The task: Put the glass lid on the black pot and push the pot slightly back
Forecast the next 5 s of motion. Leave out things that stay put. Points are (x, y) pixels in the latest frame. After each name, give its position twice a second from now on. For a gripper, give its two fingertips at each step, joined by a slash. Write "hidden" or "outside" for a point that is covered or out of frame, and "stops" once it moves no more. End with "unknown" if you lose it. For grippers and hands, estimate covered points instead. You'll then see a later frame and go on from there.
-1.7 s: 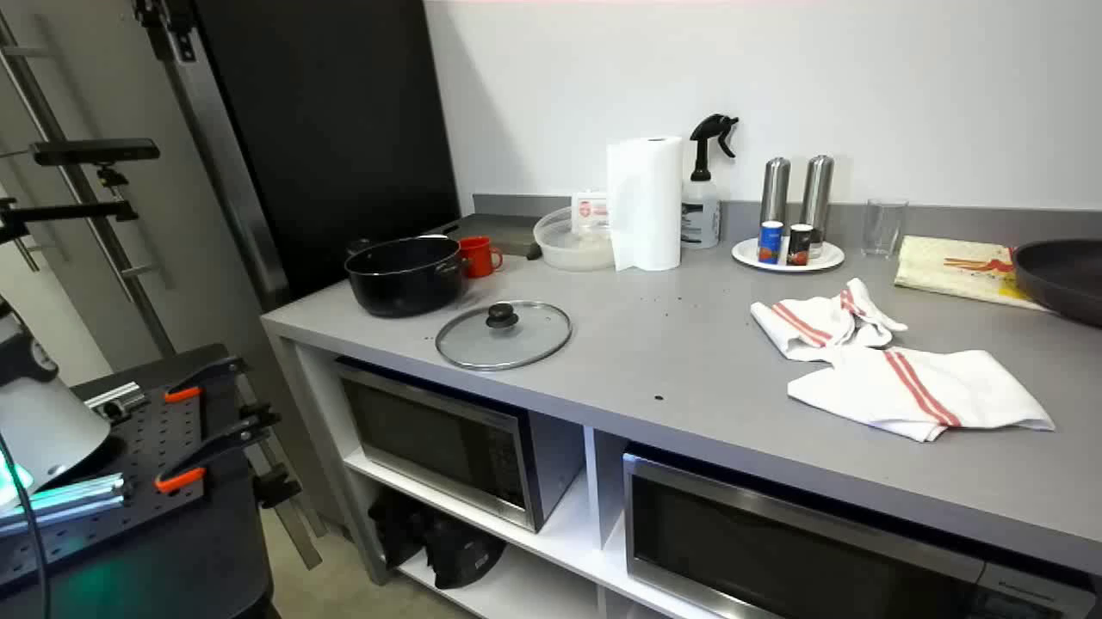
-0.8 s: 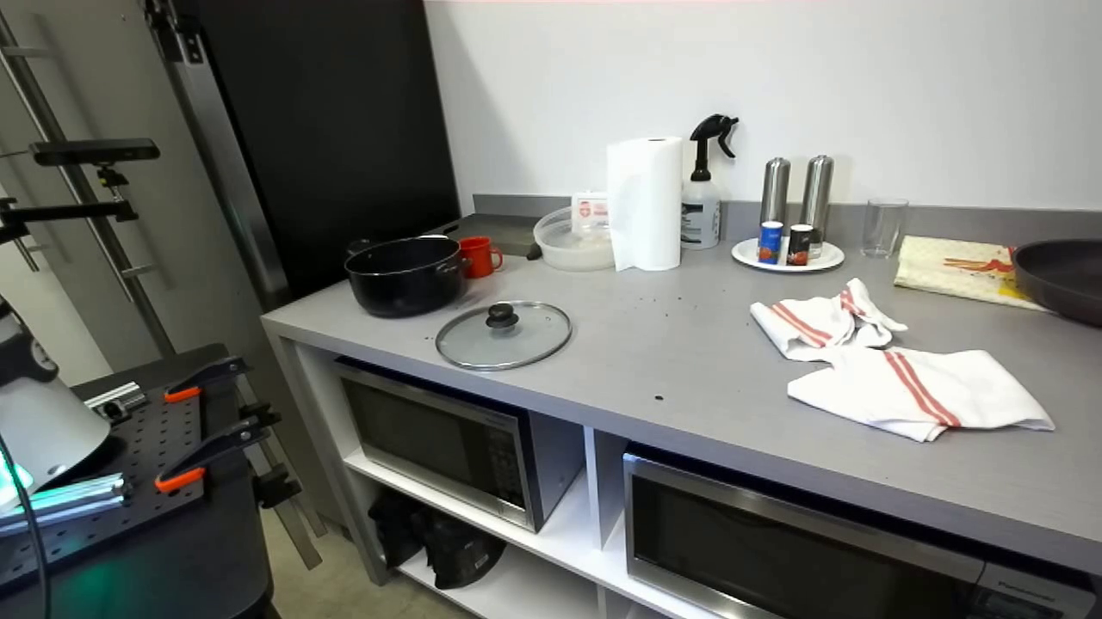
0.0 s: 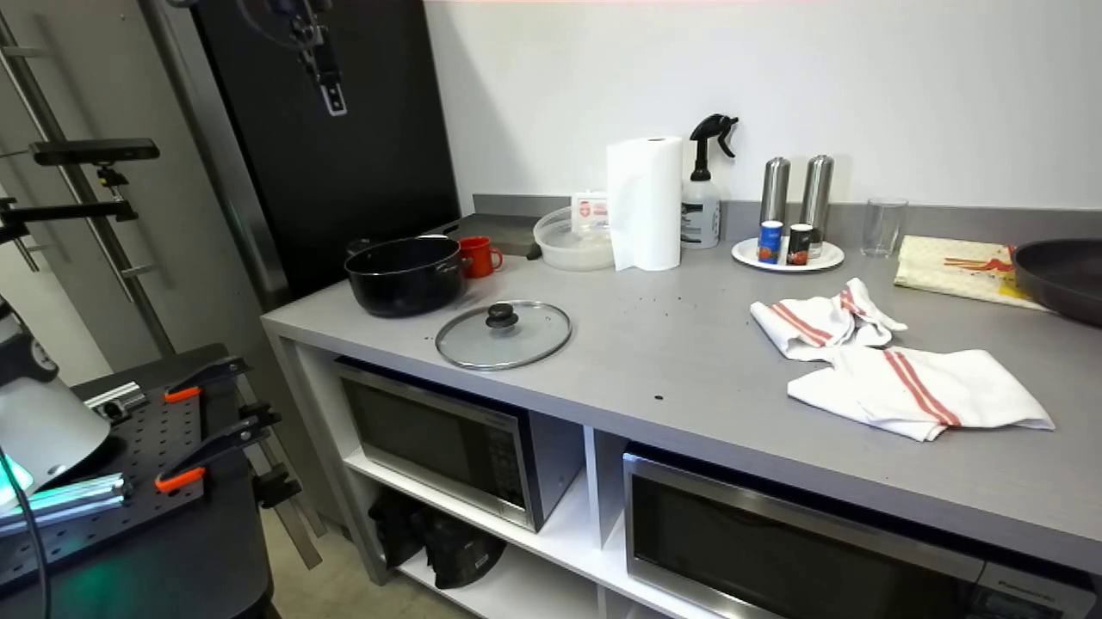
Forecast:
glass lid with black knob: (503, 334) (503, 334) (503, 334) (503, 334) (503, 334) (503, 334) (503, 334) (503, 334) (503, 334) (509, 327) (522, 312)
gripper: (342, 114)/(329, 102) (406, 171)/(397, 158) (453, 207)/(445, 192) (488, 246)/(481, 228) (499, 278)/(493, 259) (502, 297)/(497, 278) (503, 314)/(499, 294) (503, 323)/(500, 302) (506, 324)/(503, 308) (508, 321)/(506, 310) (516, 314)/(515, 303)

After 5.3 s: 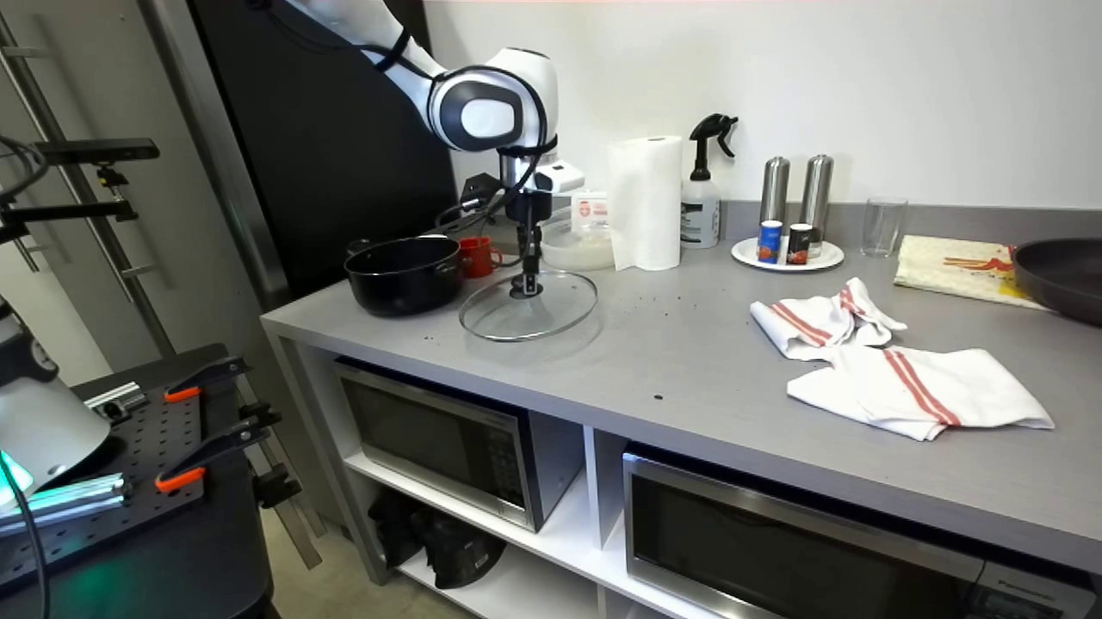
glass lid with black knob: (529, 304) (541, 255) (518, 208) (473, 197) (436, 215) (419, 231) (413, 245) (413, 246) stops
gripper: (530, 294)/(528, 283) (548, 243)/(546, 233) (523, 184)/(518, 178) (480, 175)/(473, 173) (440, 195)/(433, 192) (426, 213)/(419, 210) (423, 226)/(414, 224) (422, 228)/(413, 225) (419, 225)/(409, 224) stops

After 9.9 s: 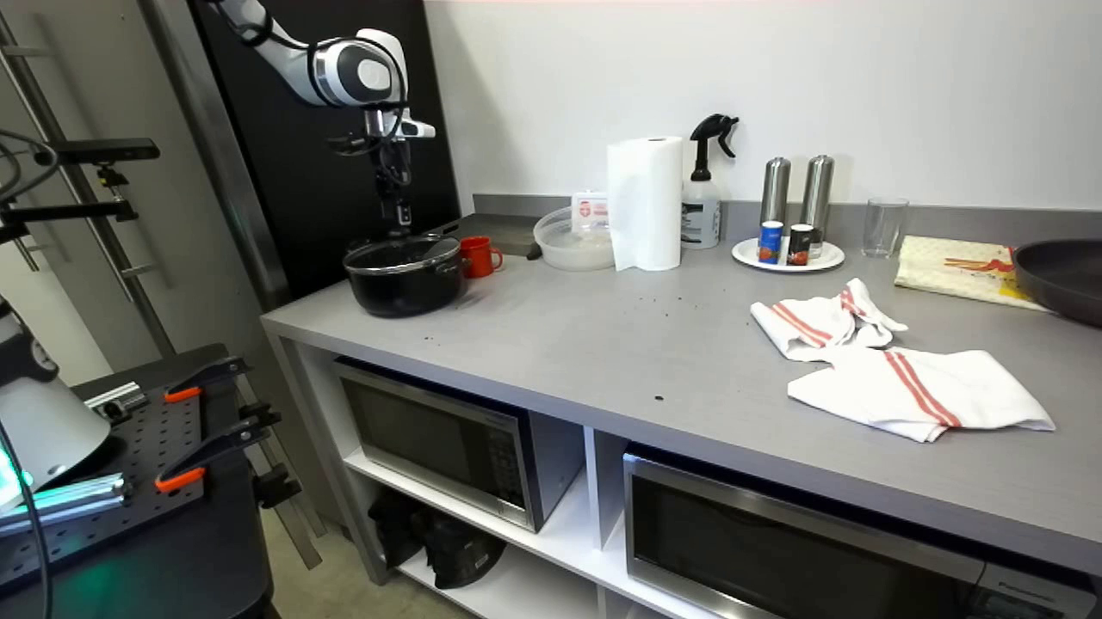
gripper: (407, 222)/(392, 216) (385, 224)/(372, 218) (371, 243)/(360, 235) (349, 260)/(337, 251) (332, 271)/(318, 261) (328, 277)/(310, 267) (328, 280)/(306, 269) (337, 280)/(313, 269) (346, 285)/(321, 274) (353, 287)/(326, 276) (363, 281)/(334, 271)

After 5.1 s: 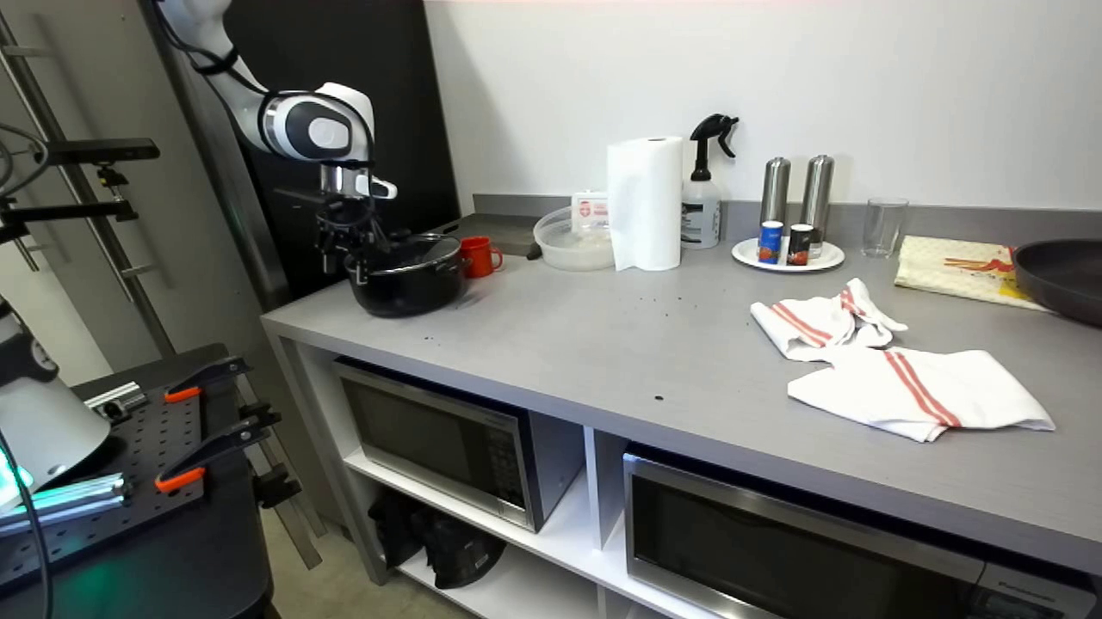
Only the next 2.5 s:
gripper: (364, 280)/(334, 270) (365, 281)/(335, 271) (366, 281)/(336, 271) (364, 281)/(336, 271) (357, 262)/(331, 254) (355, 244)/(328, 237)

